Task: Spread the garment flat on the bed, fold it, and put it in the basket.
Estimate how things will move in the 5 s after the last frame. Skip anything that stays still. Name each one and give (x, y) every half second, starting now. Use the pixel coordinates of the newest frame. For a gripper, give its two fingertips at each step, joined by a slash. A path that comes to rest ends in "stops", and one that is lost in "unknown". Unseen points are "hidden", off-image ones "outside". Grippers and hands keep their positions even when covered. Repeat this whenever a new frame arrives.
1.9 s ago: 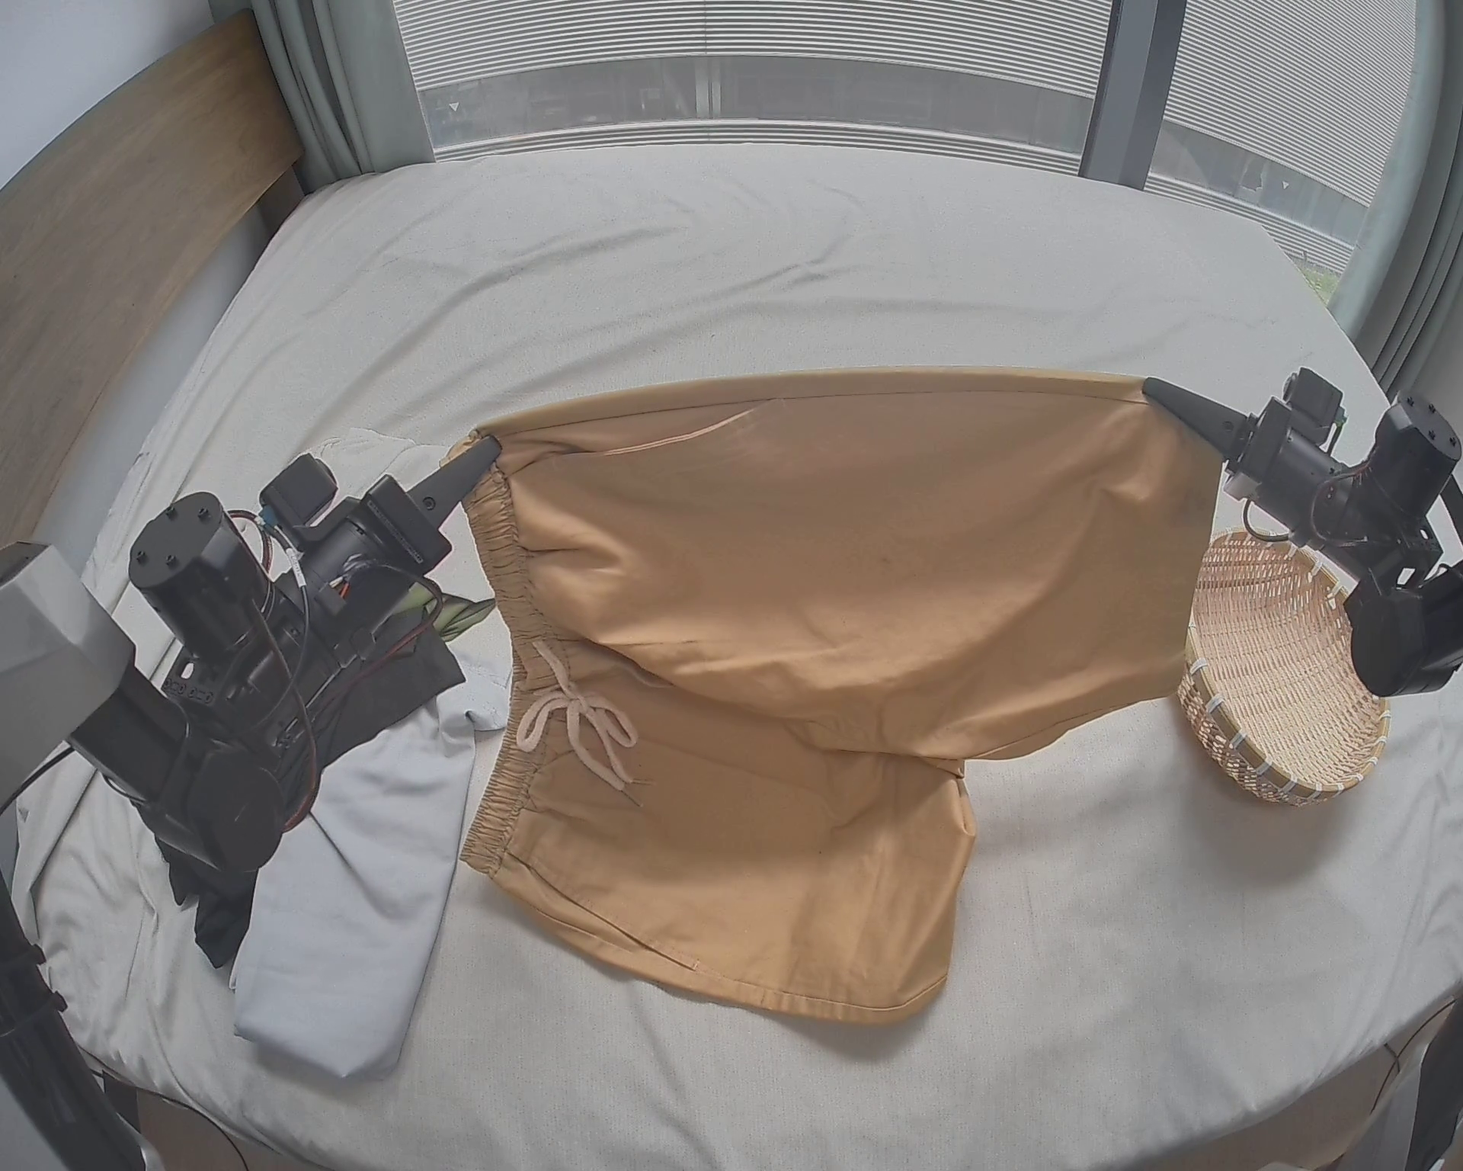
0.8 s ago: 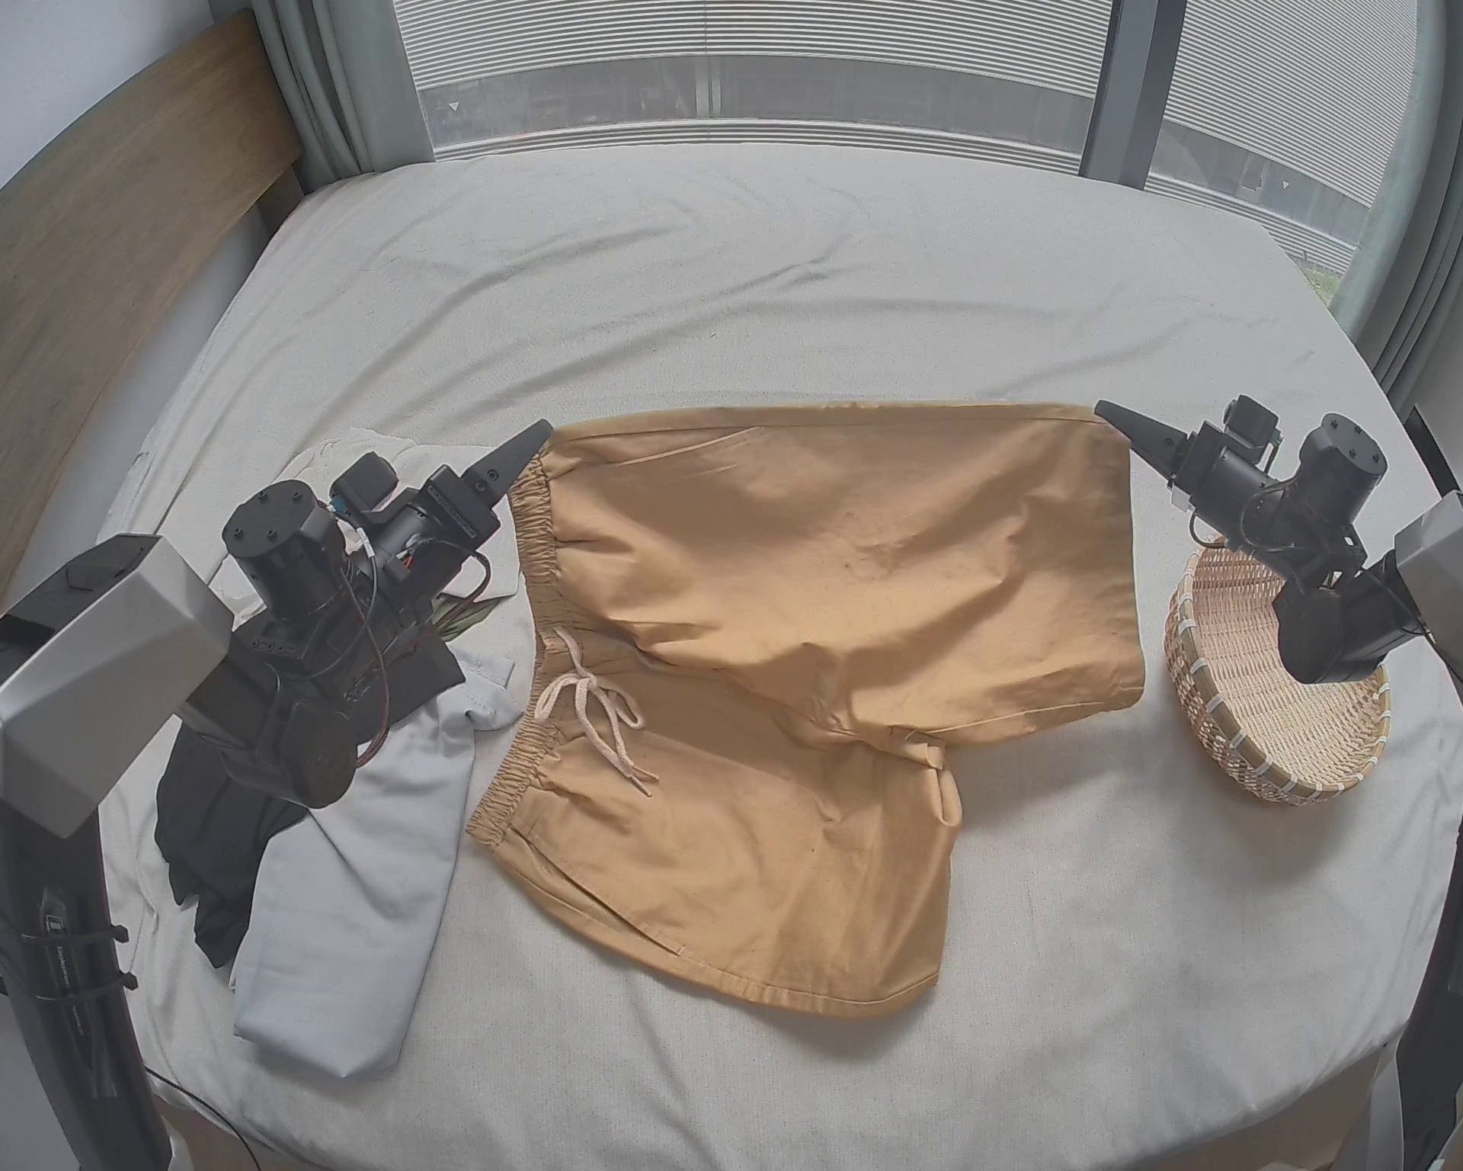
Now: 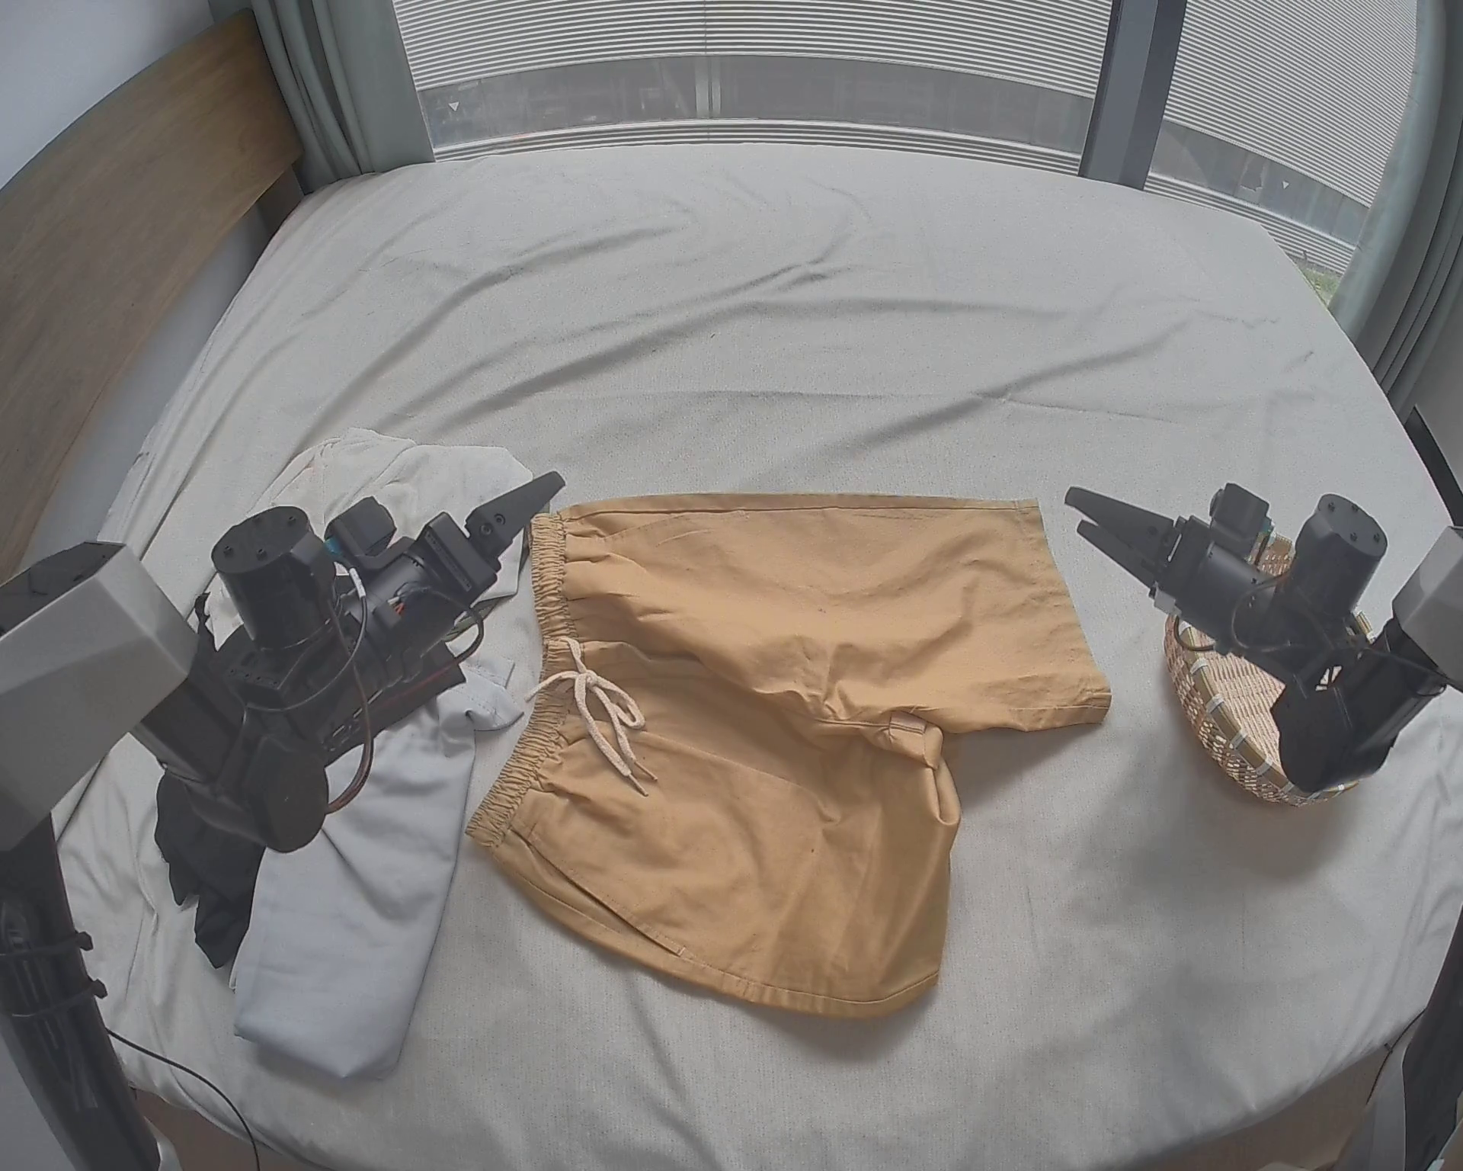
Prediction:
robot's left gripper: (504, 544)/(555, 491) (493, 658)/(550, 644) (501, 682)/(561, 676) (504, 691)/(565, 685) (504, 691)/(564, 684) (504, 691)/(564, 685) (508, 694)/(569, 688) stops
robot's right gripper: (1074, 499)/(1085, 529) (1066, 626)/(1078, 645) (1015, 710)/(1037, 726) (1004, 729)/(1028, 745) (970, 752)/(1000, 768) (942, 747)/(977, 762) (942, 741)/(964, 751) (951, 750)/(953, 751) (1001, 796)/(1003, 796) (1058, 801)/(1060, 801) (1092, 799)/(1094, 799)

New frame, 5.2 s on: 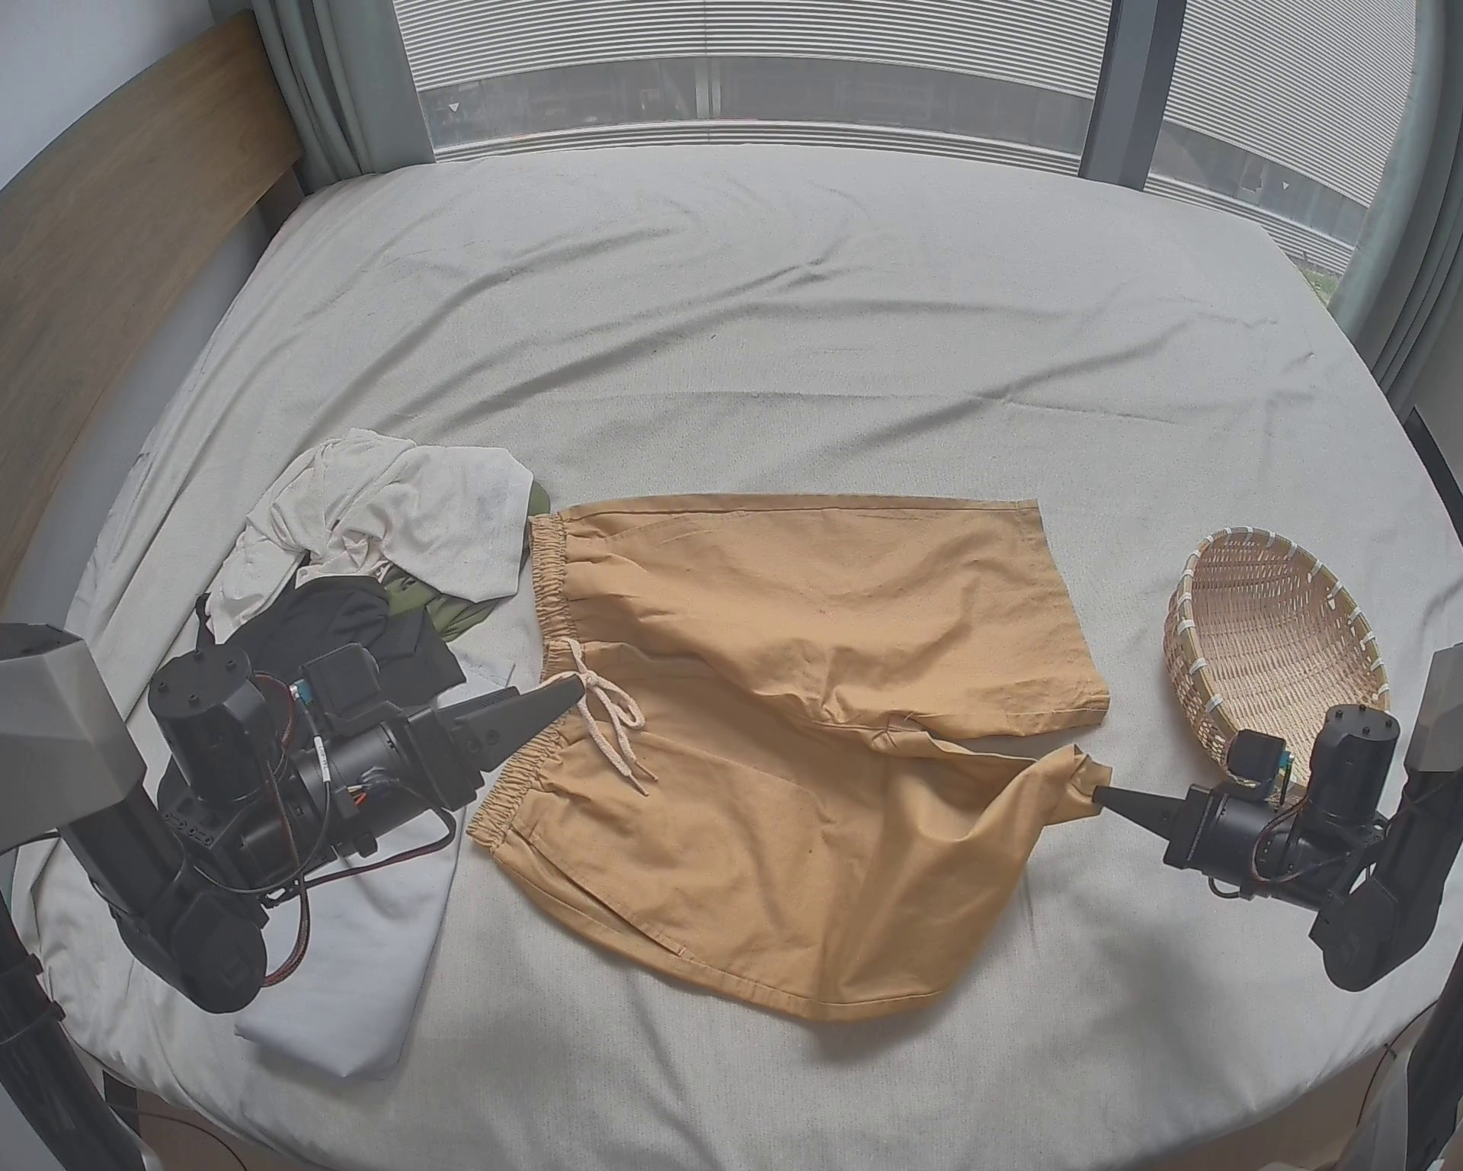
robot's right gripper: (1102, 782)/(1104, 782) (1096, 695)/(1099, 696) (1084, 643)/(1086, 644) (1062, 633)/(1102, 643) (1062, 684)/(1107, 696) (1024, 710)/(1071, 717) (996, 729)/(1045, 734) (965, 785)/(1015, 784) (993, 856)/(1036, 849) (1021, 886)/(1058, 874) (999, 908)/(1045, 890)

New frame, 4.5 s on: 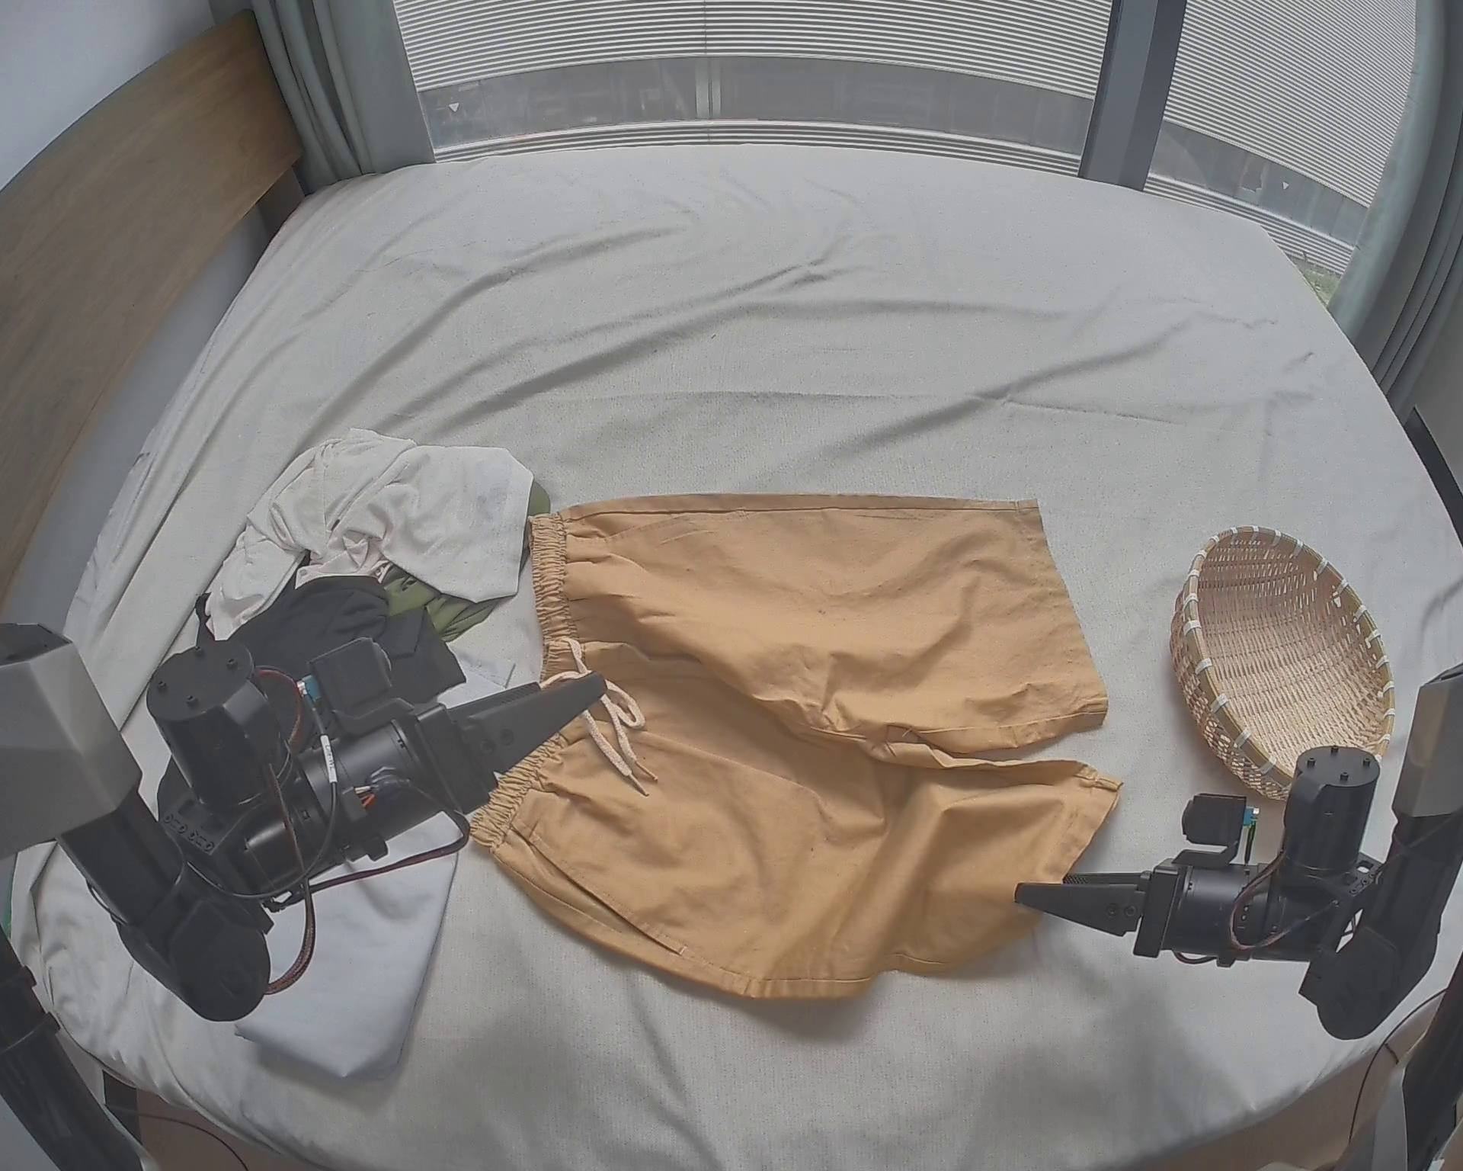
robot's left gripper: (537, 688)/(598, 684) (542, 690)/(603, 686) (543, 690)/(605, 687) (546, 691)/(608, 689) (547, 691)/(609, 689) (546, 690)/(608, 687) (541, 689)/(603, 686) (530, 696)/(595, 685) (477, 752)/(538, 732) (463, 815)/(525, 790) (467, 843)/(529, 818)
robot's right gripper: (1021, 886)/(1058, 874) (999, 908)/(1045, 890) (955, 936)/(1003, 911) (968, 1018)/(1014, 987) (967, 1011)/(1016, 982) (984, 998)/(993, 993) (1027, 983)/(1030, 982) (1066, 992)/(1069, 991) (1083, 976)/(1086, 976) stops

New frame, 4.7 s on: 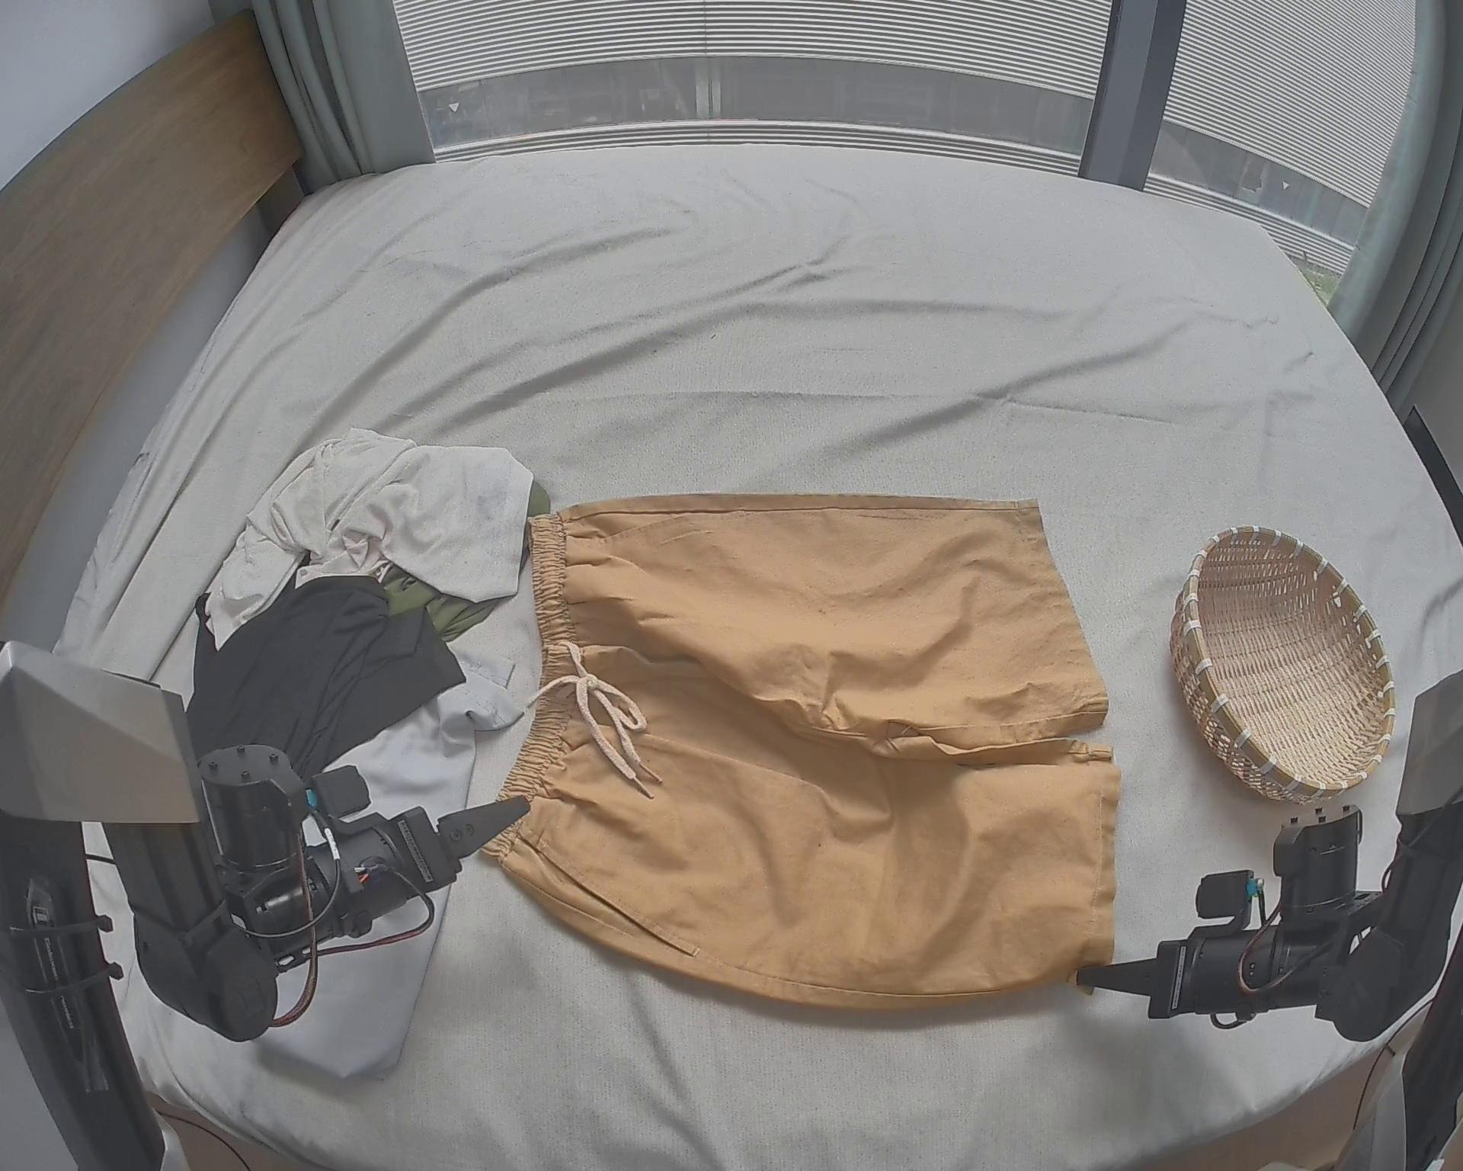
tan drawstring shorts: (814, 746) (814, 746) (814, 746) (816, 759) (818, 780) stops
robot's left gripper: (462, 833)/(524, 807) (473, 844)/(535, 819) (505, 835)/(510, 833) (508, 883)/(513, 881) (501, 918)/(506, 917) (500, 962)/(505, 962) (495, 954)/(515, 954) (462, 902)/(528, 902) (469, 873)/(534, 875) stops
robot's right gripper: (1082, 972)/(1085, 971) (1083, 971)/(1085, 970) (1084, 972)/(1087, 972) (1089, 997)/(1092, 997) (1100, 1029)/(1103, 1029) (1108, 1029)/(1112, 1029) (1090, 1025)/(1138, 1018) (1117, 867)/(1172, 871) (1097, 786)/(1153, 792) (1119, 781)/(1125, 782) (1134, 734)/(1137, 735)

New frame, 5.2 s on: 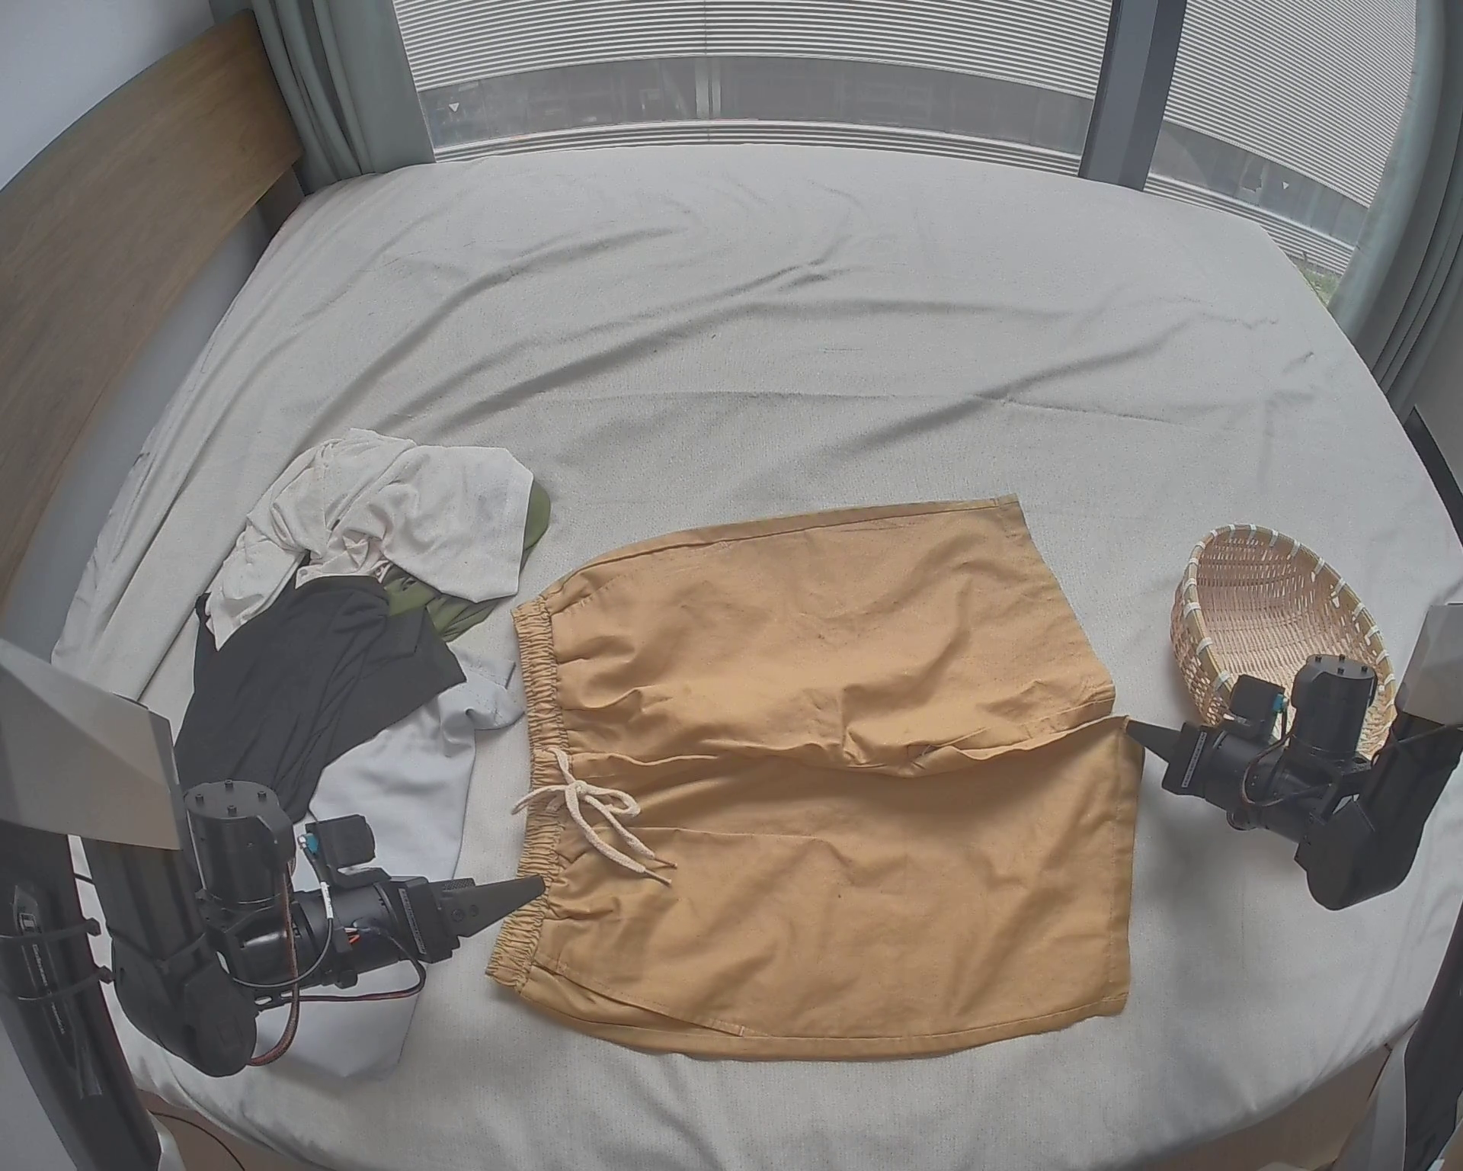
robot's left gripper: (472, 884)/(538, 886) (470, 904)/(538, 906) (474, 953)/(545, 958) (494, 963)/(568, 968) (525, 959)/(536, 960) (529, 955)/(535, 956) stops
robot's right gripper: (1135, 719)/(1138, 720) (1090, 736)/(1149, 742) (1083, 793)/(1143, 787) (1088, 808)/(1147, 800) (1089, 813)/(1149, 805) (1079, 913)/(1141, 907) (1072, 984)/(1141, 979) (1071, 995)/(1140, 991) (1100, 1001)/(1104, 1001) (1124, 992)/(1128, 992) (1083, 1003)/(1142, 1002)

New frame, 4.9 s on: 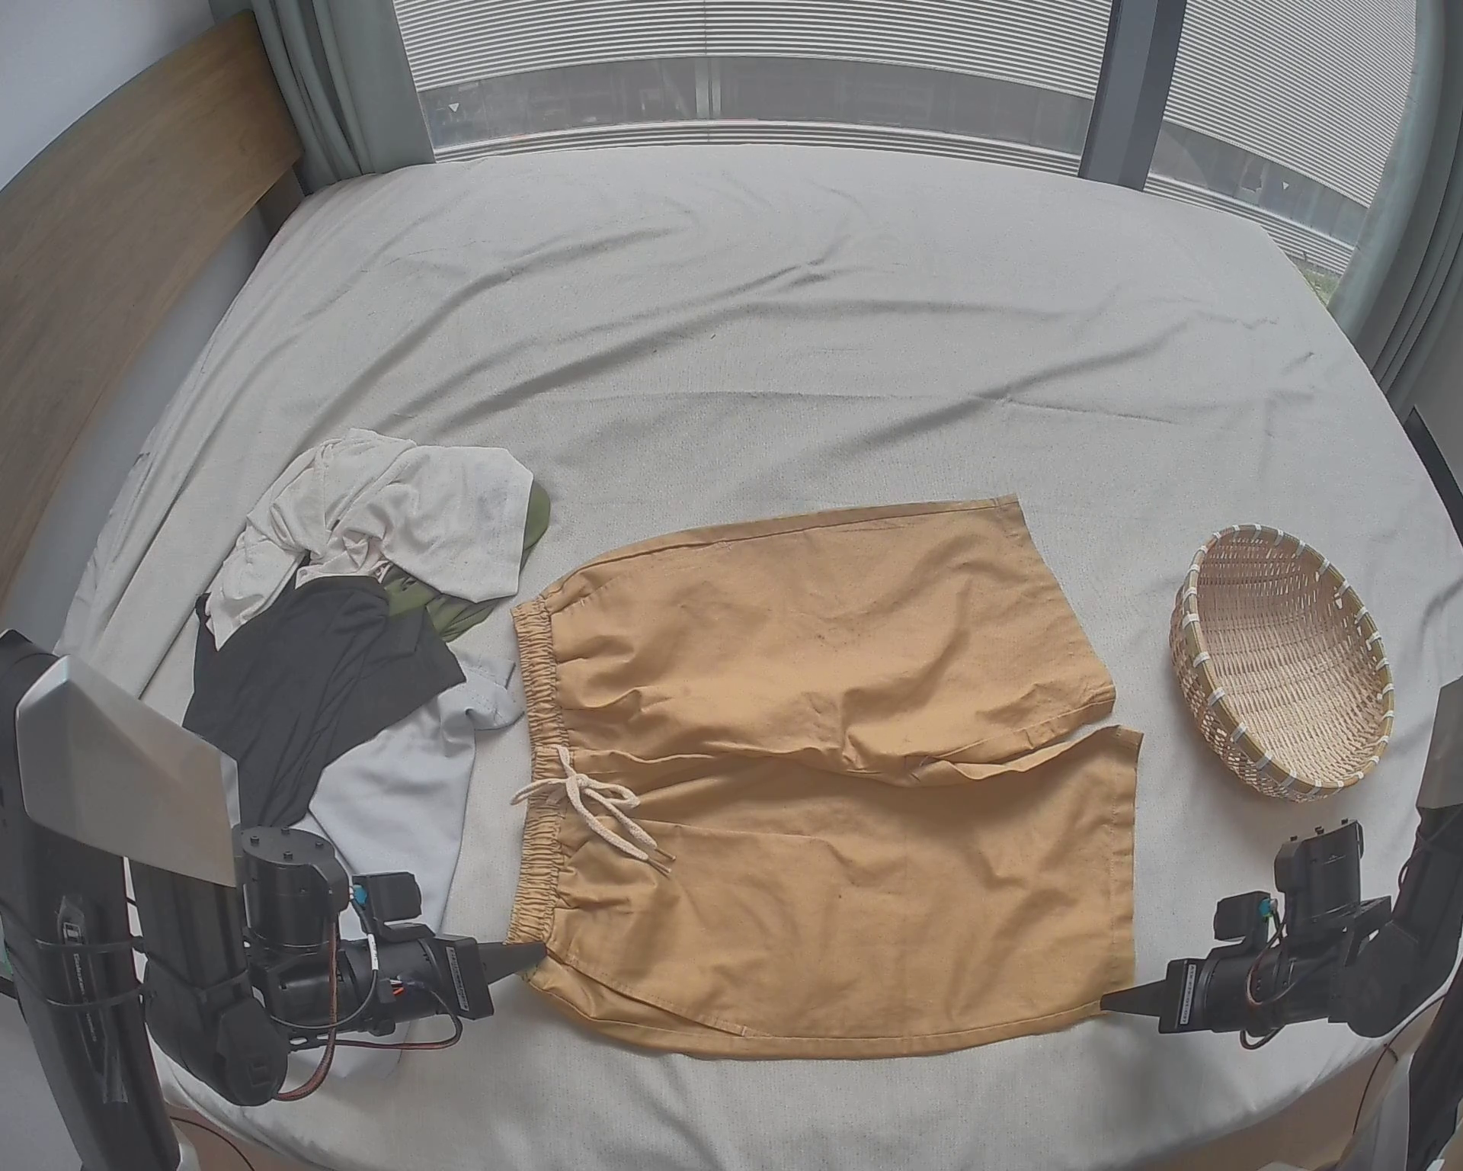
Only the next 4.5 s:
tan drawstring shorts: (825, 784) (825, 784) (825, 784) (825, 786) (825, 791) (823, 788) (821, 786) (825, 773) (832, 755) (839, 736)
robot's left gripper: (535, 949)/(542, 949) (535, 948)/(541, 949) (535, 948)/(541, 949) (533, 949)/(539, 949) (521, 982)/(528, 983) (516, 1029)/(523, 1030) (529, 974)/(535, 975) (543, 896)/(549, 897) (558, 857)/(563, 855) (566, 802)/(570, 798)
robot's right gripper: (1099, 1000)/(1134, 999) (1071, 996)/(1139, 995) (1104, 997)/(1108, 997) (1112, 1004)/(1115, 1004) (1119, 1024)/(1123, 1024) (1125, 1052)/(1129, 1051) (1132, 974)/(1136, 973) (1160, 847)/(1163, 847) (1158, 805)/(1162, 805) (1159, 746)/(1162, 747)

